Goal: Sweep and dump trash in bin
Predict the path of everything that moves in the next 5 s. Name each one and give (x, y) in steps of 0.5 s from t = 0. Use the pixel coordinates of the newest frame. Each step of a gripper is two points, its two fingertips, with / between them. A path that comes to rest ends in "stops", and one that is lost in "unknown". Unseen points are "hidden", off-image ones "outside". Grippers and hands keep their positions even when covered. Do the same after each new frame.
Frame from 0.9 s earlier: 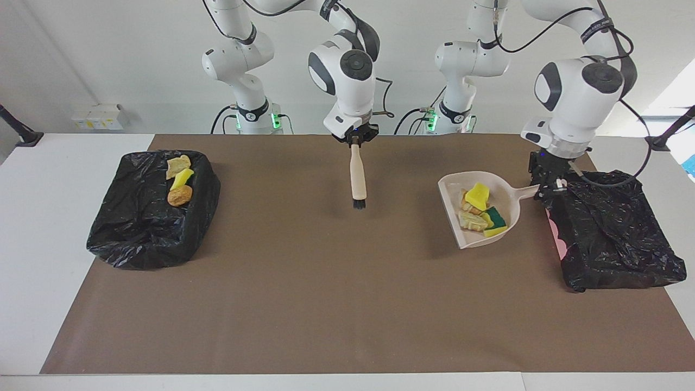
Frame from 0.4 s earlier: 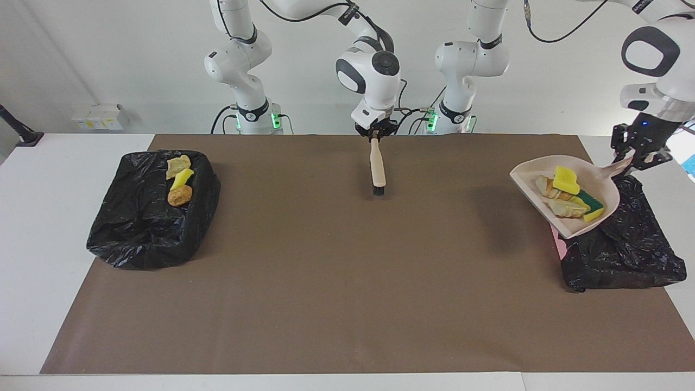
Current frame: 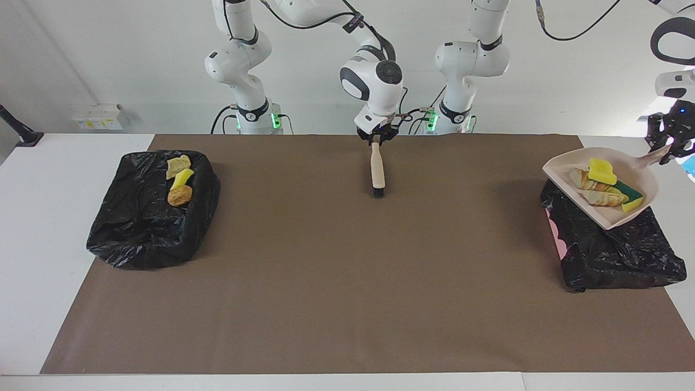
pale pink dustpan: (603, 186) (642, 193) (658, 196) (668, 198) (667, 196) (675, 191) (657, 194) (590, 210) (528, 229) (461, 246) (408, 260)
yellow sponge piece: (602, 171) (628, 181) (624, 191) (599, 199) (585, 203) (585, 203) (585, 203) hidden (585, 203) stops
green and yellow sponge: (628, 197) (666, 204) (668, 209) (669, 214) (655, 215) (625, 234) (608, 244) stops
tan food scrap: (602, 198) (637, 208) (614, 225) (614, 226) (615, 227) (615, 227) (615, 227) hidden (615, 227) stops
tan food scrap: (586, 180) (620, 192) (619, 198) (611, 206) (607, 210) (607, 210) (607, 210) hidden (607, 210) stops
robot's left gripper: (656, 154)/(666, 161) outside outside outside outside outside outside (648, 168)/(658, 176) (566, 183)/(576, 189) (483, 193)/(494, 198) (409, 210)/(420, 211)
robot's right gripper: (370, 144)/(380, 144) (360, 145)/(387, 147) (324, 152)/(354, 154) (269, 167)/(303, 165) (194, 171)/(232, 166) (154, 150)/(195, 149) (159, 143)/(199, 140) (160, 142)/(200, 140) (152, 142)/(192, 140) stops

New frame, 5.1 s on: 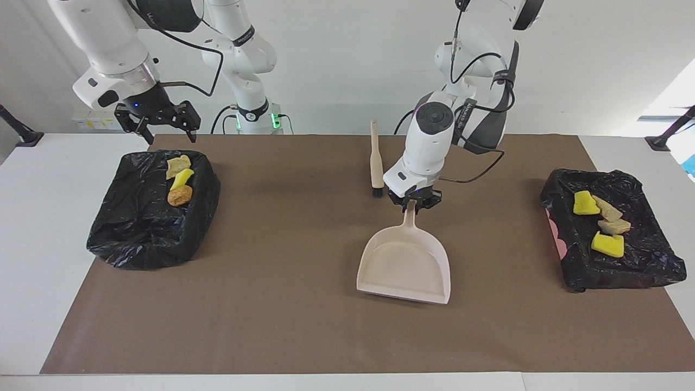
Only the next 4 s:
pale pink dustpan: (404, 262) (391, 271) (382, 277) stops
robot's left gripper: (405, 211)/(415, 213) (388, 221)/(398, 221) (374, 231)/(384, 231) (369, 232)/(391, 232) (400, 214)/(435, 214) (465, 163)/(503, 165) (514, 127)/(555, 132) (519, 121)/(561, 127) (524, 121)/(565, 125)

